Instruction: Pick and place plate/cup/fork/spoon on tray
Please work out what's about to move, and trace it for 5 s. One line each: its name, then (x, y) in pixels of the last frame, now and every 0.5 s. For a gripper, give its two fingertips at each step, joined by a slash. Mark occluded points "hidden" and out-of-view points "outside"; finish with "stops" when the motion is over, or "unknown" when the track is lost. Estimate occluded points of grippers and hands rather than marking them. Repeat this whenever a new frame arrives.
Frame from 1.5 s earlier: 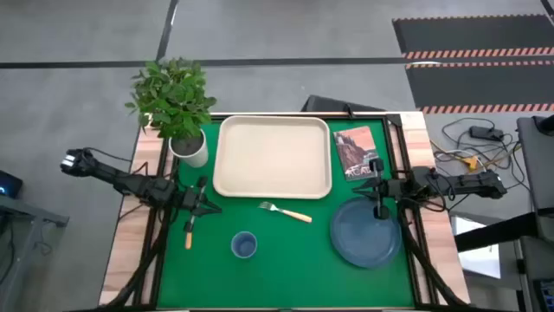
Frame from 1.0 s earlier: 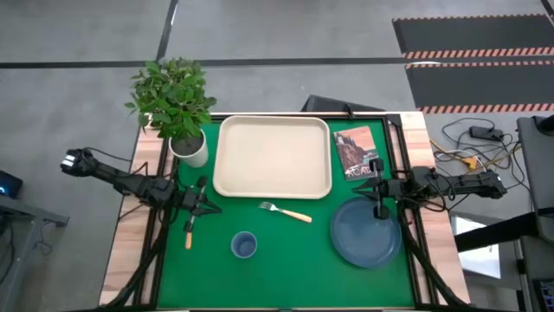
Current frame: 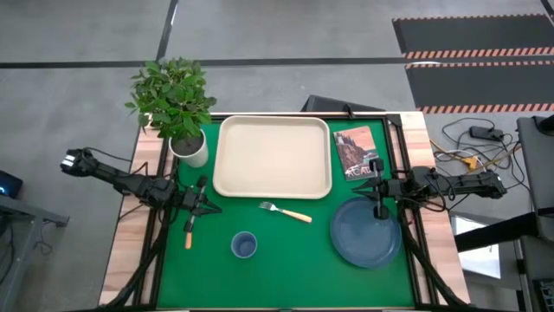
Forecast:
robot's left gripper: (224, 212)/(224, 212) (224, 212)/(224, 212) (224, 212)/(224, 212) (221, 207)/(221, 207) (200, 191)/(200, 191) (213, 187)/(213, 187) (252, 220)/(252, 220) (241, 240)/(241, 240) (238, 238)/(238, 238) (230, 233)/(236, 236) (233, 232)/(239, 236)
robot's right gripper: (350, 193)/(350, 193) (350, 193)/(350, 193) (350, 193)/(350, 193) (351, 188)/(351, 188) (354, 176)/(354, 176) (352, 171)/(352, 171) stops

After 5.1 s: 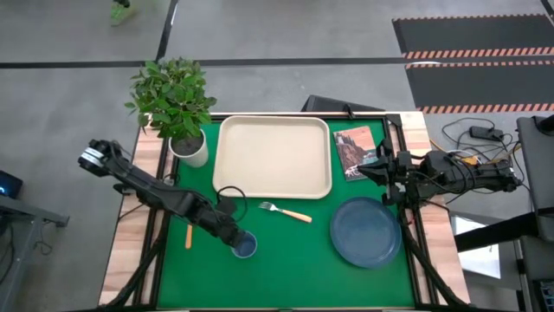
blue cup: (244, 244) (258, 222) (272, 200) (265, 170) (251, 158) (247, 161) stops
robot's left gripper: (232, 232)/(239, 236) (244, 232)/(244, 232) (258, 193)/(259, 193) (252, 167)/(252, 167) (240, 156)/(240, 156) (236, 160)/(236, 160) (236, 163)/(237, 163) (234, 163)/(239, 163) (232, 159)/(236, 160) (246, 190)/(246, 191) (249, 194)/(249, 194)

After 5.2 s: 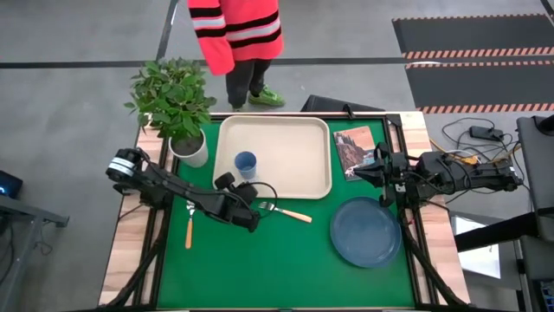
blue cup: (246, 165) (246, 165) (246, 165) (246, 165) (246, 165) (247, 160) (248, 155) (249, 149) (251, 138) (252, 129) (248, 129)
robot's left gripper: (250, 190)/(250, 190) (247, 189)/(247, 189) (239, 182)/(239, 182) (217, 157)/(217, 157) (213, 154)/(213, 154) (212, 153)/(212, 153) (210, 151)/(210, 151) stops
robot's right gripper: (346, 175)/(346, 175) (346, 176)/(346, 176) (329, 182)/(329, 182) (290, 181)/(290, 181) (259, 182)/(259, 182) (249, 181)/(249, 181) (248, 172)/(248, 172) (250, 160)/(250, 160) (255, 144)/(255, 144) (263, 136)/(263, 136) (260, 126)/(260, 126)

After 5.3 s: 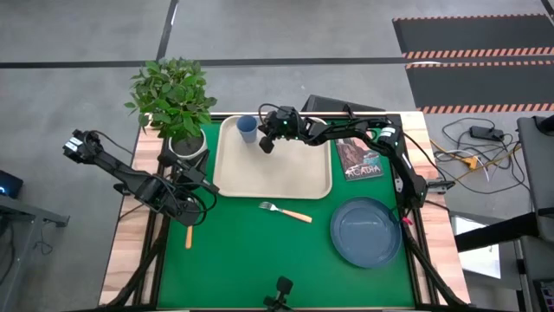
blue plate: (366, 232) (366, 232) (366, 232) (366, 232) (366, 232) (366, 233) (365, 233) (357, 232) (347, 209) (306, 168) (289, 147)
robot's right gripper: (259, 126)/(259, 126) (258, 129)/(258, 129) (287, 155)/(287, 155) (316, 206)/(316, 206) (348, 246)/(348, 246) (340, 259)/(343, 252) (336, 261)/(338, 256) (341, 263)/(341, 263) (343, 238)/(343, 238) (311, 202)/(311, 202) (294, 169)/(294, 169)

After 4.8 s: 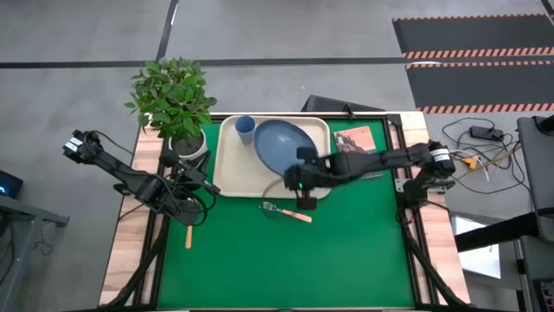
fork with wooden handle: (286, 212) (286, 212) (286, 212) (286, 212) (286, 212) (286, 212) (286, 212) (285, 213) (287, 216) (296, 217) (314, 218)
robot's left gripper: (210, 150)/(210, 150) (209, 150)/(209, 150) (209, 150)/(209, 150) (209, 150)/(209, 150) (209, 150)/(209, 150) (209, 150)/(209, 150) (209, 150)/(209, 150) (209, 150)/(209, 150) (209, 150)/(209, 150) (214, 152)/(214, 152) (243, 181)/(243, 181)
robot's right gripper: (293, 179)/(293, 179) (295, 171)/(295, 171) (296, 181)/(296, 181) (295, 184)/(295, 179) (293, 188)/(294, 181) (290, 218)/(291, 209) (299, 223)/(300, 214) (302, 223)/(303, 216) (304, 224)/(304, 221) (311, 224)/(310, 221) (327, 224)/(326, 221)

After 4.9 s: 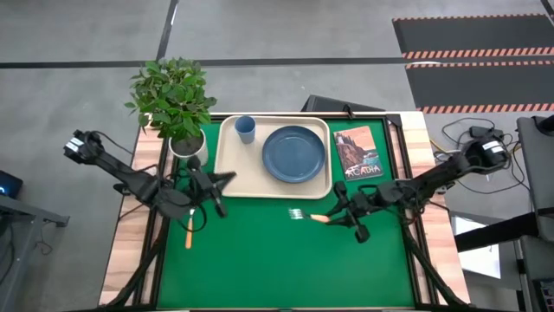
fork with wooden handle: (311, 217) (327, 224) (324, 219) (307, 230) (294, 230) (293, 217) (293, 205) (294, 206) (290, 199) (277, 184) hidden
robot's left gripper: (235, 172)/(235, 172) (267, 207)/(267, 207) (285, 219)/(285, 219) (294, 212)/(295, 228) (300, 217)/(300, 235) (299, 206)/(302, 223) (297, 198)/(301, 211) (297, 201)/(299, 206) (297, 202)/(298, 203) (281, 179)/(282, 180) (276, 165)/(277, 166)
robot's right gripper: (324, 222)/(322, 218) (333, 224)/(331, 221) (332, 220)/(329, 216) (322, 233)/(319, 229) (306, 233)/(303, 230) (307, 220)/(305, 217) (305, 208)/(304, 204) (305, 208)/(304, 204) (305, 209)/(303, 198) (315, 193)/(315, 179) (330, 182)/(331, 168)

